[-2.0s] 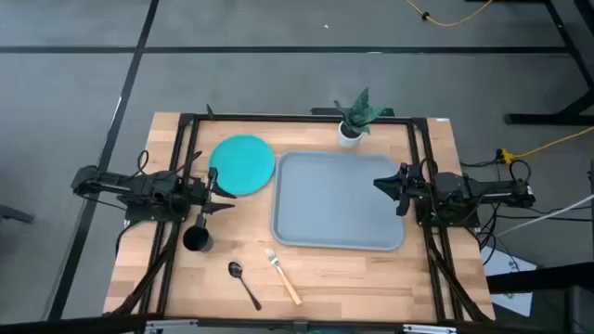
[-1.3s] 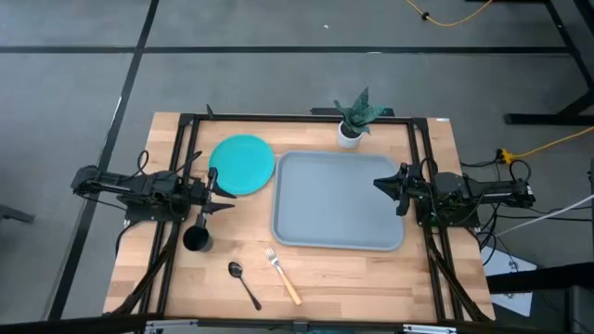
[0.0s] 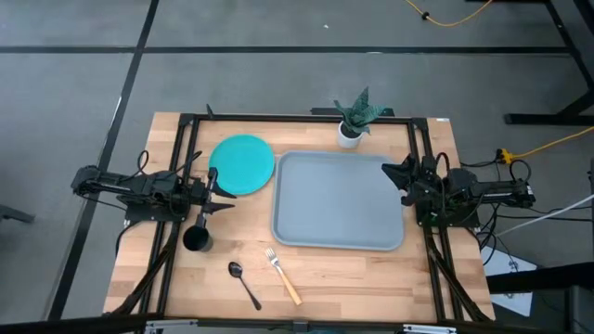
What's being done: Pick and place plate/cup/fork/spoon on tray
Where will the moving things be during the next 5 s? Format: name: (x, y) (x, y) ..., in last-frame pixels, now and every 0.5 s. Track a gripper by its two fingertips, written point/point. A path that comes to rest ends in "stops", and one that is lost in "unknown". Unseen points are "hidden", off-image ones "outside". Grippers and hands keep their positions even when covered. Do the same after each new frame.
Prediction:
black cup: (198, 238) (198, 238) (198, 238) (198, 238) (198, 238) (198, 238) (198, 238) (230, 216) (270, 188) (310, 160) (295, 165)
robot's left gripper: (237, 199)/(235, 205) (237, 199)/(235, 205) (215, 182)/(212, 190) (229, 191)/(227, 198) (196, 220)/(197, 226) (195, 220)/(196, 226) (203, 228)/(204, 234) (218, 227)/(218, 228) (261, 172)/(261, 172) (304, 151)/(304, 151) (294, 159)/(294, 159)
robot's right gripper: (383, 167)/(383, 165) (381, 169)/(381, 167) (377, 174)/(377, 171) (377, 174)/(377, 172) (376, 175)/(376, 173) stops

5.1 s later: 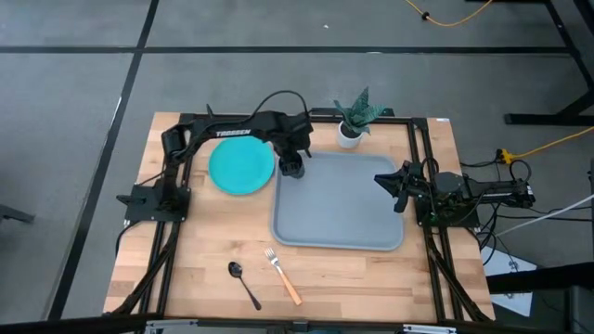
robot's left gripper: (293, 159)/(293, 159) (293, 159)/(294, 161) (293, 153)/(294, 156) (284, 143)/(285, 146) (232, 174)/(232, 177) (205, 188)/(206, 191) (217, 193)/(218, 197) (226, 191)/(229, 197) (234, 192)/(237, 198) (236, 194)/(237, 200) (236, 200)/(237, 206)

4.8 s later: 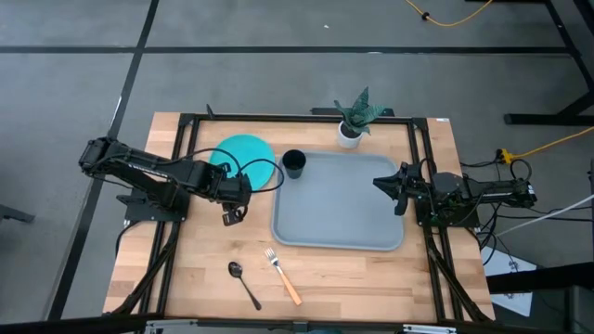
teal plate: (241, 164) (241, 164) (241, 164) (241, 164) (241, 164) (241, 164) (241, 162) (235, 155) (268, 153) (336, 168) (350, 184)
robot's left gripper: (239, 194)/(240, 201) (230, 212)/(231, 219) (225, 199)/(226, 205) (232, 195)/(233, 201) (234, 192)/(234, 198) (239, 189)/(239, 194) (243, 185)/(243, 190) (238, 184)/(238, 184) (253, 168)/(253, 168) (331, 188)/(331, 188) (328, 202)/(328, 202)

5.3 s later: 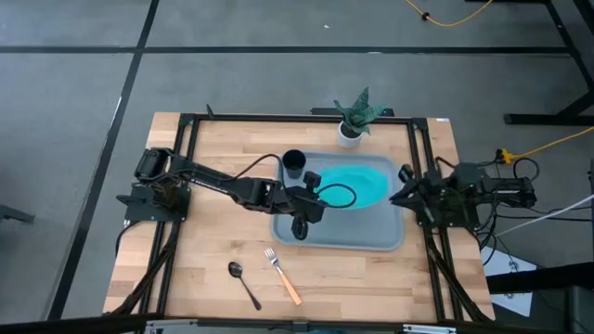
teal plate: (350, 187) (342, 196) (337, 201) (333, 199) stops
robot's left gripper: (328, 203)/(328, 203) (323, 214)/(323, 214) (323, 215)/(322, 217) (316, 215)/(316, 218) (313, 216)/(313, 220) (313, 216)/(312, 222) (290, 211)/(288, 217) (266, 224)/(265, 230) (244, 228)/(242, 235) (236, 249)/(235, 255) (265, 262)/(265, 269)
robot's right gripper: (392, 202)/(390, 199) (391, 200)/(389, 197) (390, 200)/(388, 197) (390, 200)/(388, 197) (390, 200)/(388, 197) (388, 200)/(387, 197) (388, 200)/(387, 197) (387, 199)/(386, 196) (386, 194)/(385, 192) stops

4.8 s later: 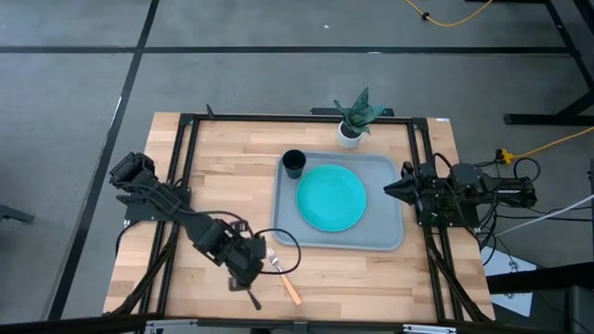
fork with wooden handle: (283, 276) (283, 276) (283, 276) (283, 276) (283, 276) (304, 272) (312, 270) (316, 268) (321, 266) stops
robot's left gripper: (251, 256)/(252, 263) (265, 269)/(266, 276) (268, 283)/(268, 288) (267, 287)/(267, 287) (278, 277)/(278, 277) (300, 270)/(300, 270) (304, 281)/(304, 281) (243, 289)/(243, 289) (234, 279)/(234, 279) (257, 273)/(257, 273) (294, 260)/(294, 260)
robot's right gripper: (385, 191)/(384, 189) (381, 199)/(380, 197) (417, 223)/(414, 219) (366, 254)/(364, 251) (377, 281)/(374, 278) (386, 291)/(383, 288) (384, 289)/(381, 285) (380, 284)/(377, 281) stops

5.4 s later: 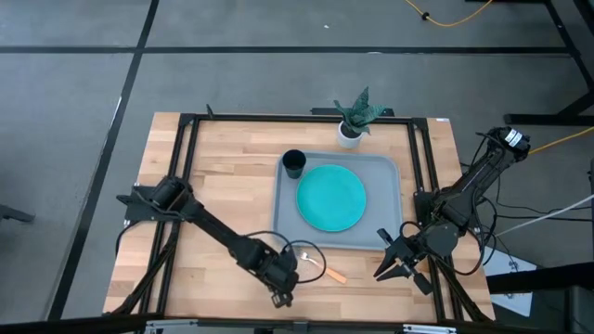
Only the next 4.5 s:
black spoon: hidden (292, 278) (304, 270) stops
robot's left gripper: (282, 283)/(282, 283) (288, 286)/(288, 286) (313, 276)/(313, 276) (313, 273)/(313, 273) (260, 252)/(260, 252) (245, 227)/(245, 228) (245, 209)/(245, 210) (241, 205)/(241, 206) stops
robot's right gripper: (377, 281)/(375, 277) (377, 281)/(375, 277) (377, 280)/(375, 277) (377, 280)/(375, 277) (376, 279)/(374, 275) (370, 270)/(368, 266) stops

